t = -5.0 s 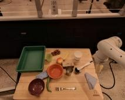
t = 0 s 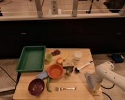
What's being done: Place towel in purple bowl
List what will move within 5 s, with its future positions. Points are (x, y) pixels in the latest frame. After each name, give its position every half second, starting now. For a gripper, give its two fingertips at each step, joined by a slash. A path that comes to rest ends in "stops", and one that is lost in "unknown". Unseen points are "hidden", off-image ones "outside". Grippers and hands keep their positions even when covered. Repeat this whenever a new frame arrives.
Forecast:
robot's right gripper: (96, 90)/(90, 76) (96, 90)/(90, 76) (96, 90)/(90, 76) (96, 90)/(90, 77) (96, 90)/(90, 77) (96, 90)/(90, 77) (96, 90)/(90, 77) (96, 90)/(90, 77) (96, 90)/(90, 77) (96, 90)/(90, 77) (94, 86)/(92, 81)

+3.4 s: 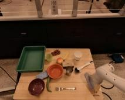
folded grey-blue towel: (91, 80) (91, 80) (91, 81) (91, 82) (89, 82) (86, 81) (84, 80) (81, 80) (78, 79) (76, 78) (73, 78)
robot's right gripper: (96, 90)/(90, 77) (96, 90)/(90, 77) (96, 90)/(90, 77) (94, 87)/(91, 80) (93, 83)/(93, 83) (94, 83)/(94, 82) (94, 82)/(94, 81) (92, 81)/(91, 80) (88, 79)/(88, 78) (83, 79)/(82, 78) (80, 78)/(80, 77)

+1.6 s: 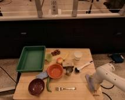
folded grey-blue towel: (91, 82) (88, 82) (86, 81) (83, 80) (80, 80) (78, 79) (75, 78) (73, 77) (70, 77) (67, 76) (65, 75)
robot's right gripper: (94, 86)/(92, 81) (93, 84)/(93, 83) (94, 83)/(94, 82) (94, 82)/(93, 81) (91, 81)/(91, 80) (88, 79)/(87, 78) (83, 79)/(82, 77) (79, 78)/(78, 77) (75, 77)/(74, 76) (71, 77)/(70, 76) (67, 78)/(66, 77)

